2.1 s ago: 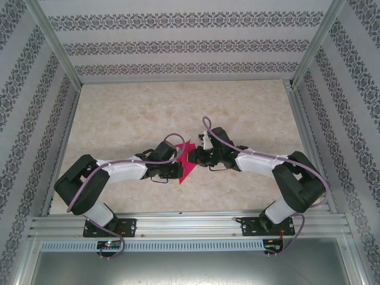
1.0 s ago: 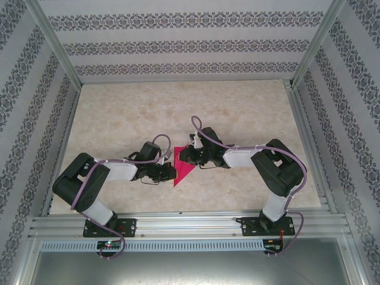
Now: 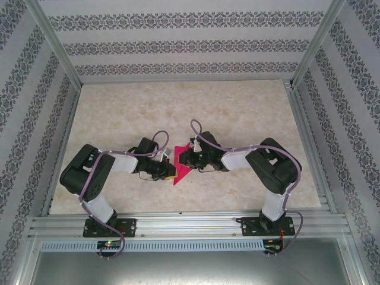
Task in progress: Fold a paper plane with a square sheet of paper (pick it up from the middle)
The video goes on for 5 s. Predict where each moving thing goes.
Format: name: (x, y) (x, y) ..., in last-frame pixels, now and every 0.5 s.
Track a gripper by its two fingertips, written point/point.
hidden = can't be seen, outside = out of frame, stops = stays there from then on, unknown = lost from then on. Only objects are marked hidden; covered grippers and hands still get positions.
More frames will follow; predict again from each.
robot's left gripper: (177, 176)/(178, 176) (177, 176)/(178, 175) (177, 176)/(178, 175) (177, 176)/(178, 175) (173, 174)/(177, 172) (163, 167)/(169, 164) (175, 174)/(179, 172) (177, 175)/(178, 175) (177, 178)/(178, 177) (178, 180)/(179, 179) (172, 184)/(175, 182)

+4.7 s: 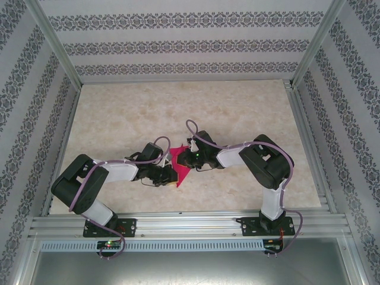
robot's left gripper: (177, 181)/(179, 181) (168, 178)/(172, 176) (175, 171)/(178, 170) (180, 178)/(183, 176) (178, 181)/(181, 180) (174, 178)/(178, 176) (174, 179)/(177, 178) (175, 179)/(175, 178) (174, 178)/(175, 178) (171, 176)/(173, 175) (178, 177)/(181, 176)

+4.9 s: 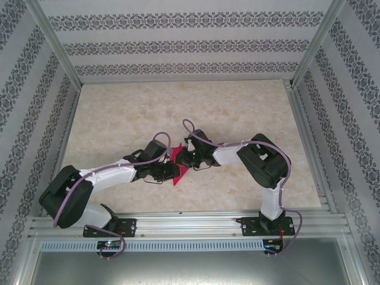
robot's left gripper: (177, 176)/(180, 175) (177, 179)/(180, 178) (176, 180)/(179, 180) (175, 184)/(177, 184) (171, 191)/(174, 190) (165, 183)/(169, 182) (174, 178)/(177, 177) (171, 182)/(172, 181) stops

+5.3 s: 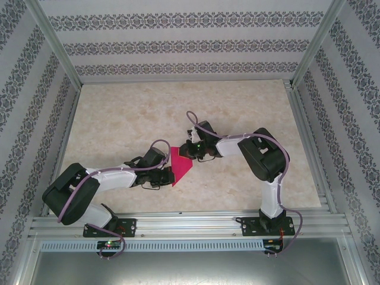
robot's left gripper: (173, 182)/(173, 182) (172, 181)/(172, 181) (171, 182)/(171, 182) (171, 182)/(171, 182) (162, 183)/(165, 183) (176, 172)/(179, 171) (175, 175)/(177, 174) (171, 181)/(173, 180) (162, 191)/(165, 189) (162, 182)/(166, 180) (167, 182)/(168, 182)
robot's right gripper: (179, 154)/(180, 154) (186, 143)/(187, 143) (183, 138)/(184, 139) (177, 161)/(177, 161) stops

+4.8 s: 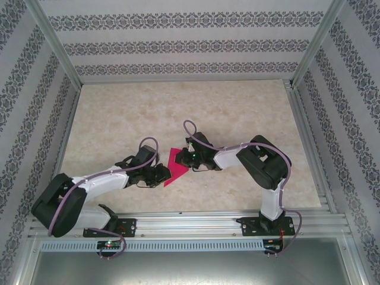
robot's left gripper: (168, 178)/(171, 177) (164, 183)/(165, 182) stops
robot's right gripper: (176, 161)/(177, 161) (176, 161)/(177, 162) (168, 172)/(168, 172) (170, 174)/(170, 174) (179, 161)/(179, 161) (188, 150)/(188, 150) (190, 145)/(190, 145) (181, 156)/(182, 156) (194, 144)/(194, 144) (176, 151)/(176, 151) (179, 159)/(179, 159)

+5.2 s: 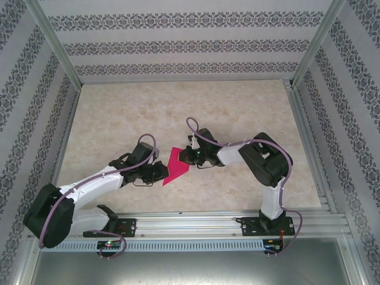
robot's left gripper: (166, 176)/(168, 175) (175, 173)/(177, 172) (168, 181)/(170, 179) (158, 190)/(161, 188) (167, 177)/(170, 175) (160, 185)/(164, 183) (158, 177)/(162, 175) (165, 167)/(170, 166) (168, 166)/(173, 165) stops
robot's right gripper: (179, 159)/(179, 159) (179, 159)/(179, 159) (179, 159)/(179, 159) (180, 159)/(180, 159) (180, 159)/(180, 159) (180, 159)/(180, 159) (182, 160)/(182, 160) (187, 151)/(190, 152) (189, 164)/(194, 166) stops

